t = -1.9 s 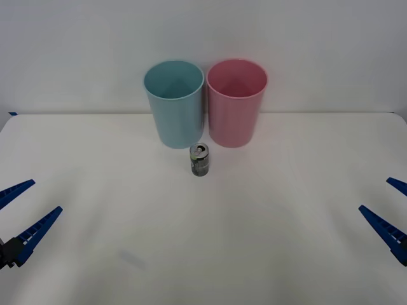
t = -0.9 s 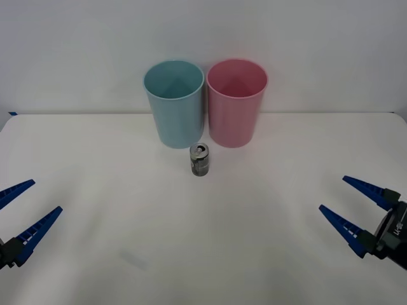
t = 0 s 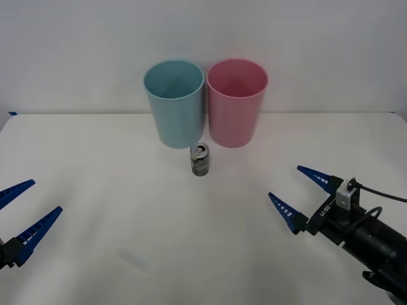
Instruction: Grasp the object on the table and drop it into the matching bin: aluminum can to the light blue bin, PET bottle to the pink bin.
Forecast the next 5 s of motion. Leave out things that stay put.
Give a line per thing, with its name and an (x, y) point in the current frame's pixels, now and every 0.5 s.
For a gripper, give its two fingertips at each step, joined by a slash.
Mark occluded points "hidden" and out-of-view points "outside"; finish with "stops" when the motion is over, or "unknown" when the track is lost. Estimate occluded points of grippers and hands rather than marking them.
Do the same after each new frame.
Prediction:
aluminum can: (200, 159) (200, 159) (200, 159) (200, 159) (200, 159) (200, 159) (200, 159) (199, 159) (198, 159) (197, 159) (208, 164)
robot's right gripper: (271, 194)/(297, 170) (246, 190)/(272, 167) (225, 185)/(250, 163) (209, 179)/(235, 159) (205, 173)/(231, 154) (193, 172)/(218, 151) (184, 167)/(209, 147) (181, 167)/(206, 147) (190, 162)/(199, 154) (190, 157)/(191, 156) (195, 163)/(197, 161)

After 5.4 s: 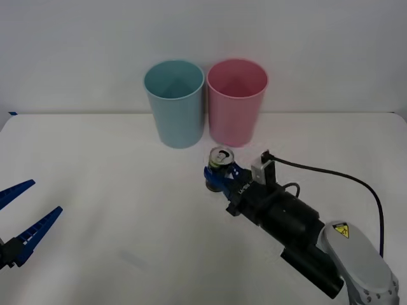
aluminum can: (219, 169) (233, 152) (244, 126) (221, 93) (200, 62) (183, 48) (172, 44) (169, 46) hidden hidden hidden
robot's right gripper: (211, 164)/(213, 163) (229, 151)/(231, 149) (231, 117)/(233, 115) (210, 83)/(213, 82) (190, 58)/(193, 57) (174, 44)/(176, 43) (163, 39)/(166, 39) (158, 40)/(168, 37) (144, 43)/(181, 32) (155, 54)/(192, 38) (188, 92)/(220, 68)

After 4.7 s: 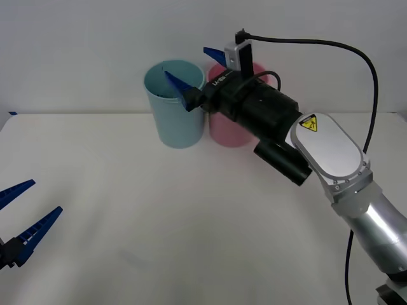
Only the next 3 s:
robot's right gripper: (168, 72)/(203, 51) (210, 112)/(240, 85) (256, 149)/(283, 118) (302, 181)/(326, 150) (339, 204)/(366, 177) (359, 215)/(386, 188) (356, 218)/(379, 188)

